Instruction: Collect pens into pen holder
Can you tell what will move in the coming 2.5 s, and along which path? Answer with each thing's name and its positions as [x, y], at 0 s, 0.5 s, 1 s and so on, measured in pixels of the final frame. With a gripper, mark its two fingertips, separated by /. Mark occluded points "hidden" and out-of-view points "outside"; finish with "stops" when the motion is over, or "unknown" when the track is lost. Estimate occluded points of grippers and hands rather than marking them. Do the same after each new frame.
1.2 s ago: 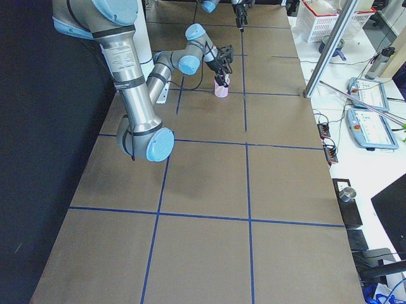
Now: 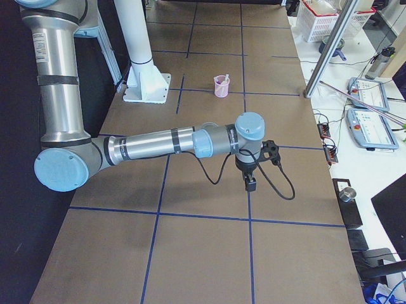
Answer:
robot's left gripper: outside/[238, 4] outside/[228, 0] outside/[224, 1] stops
robot's right gripper: [241, 170]/[248, 190] [230, 195]/[236, 219] [226, 199]/[232, 222] [223, 201]/[229, 224] stops

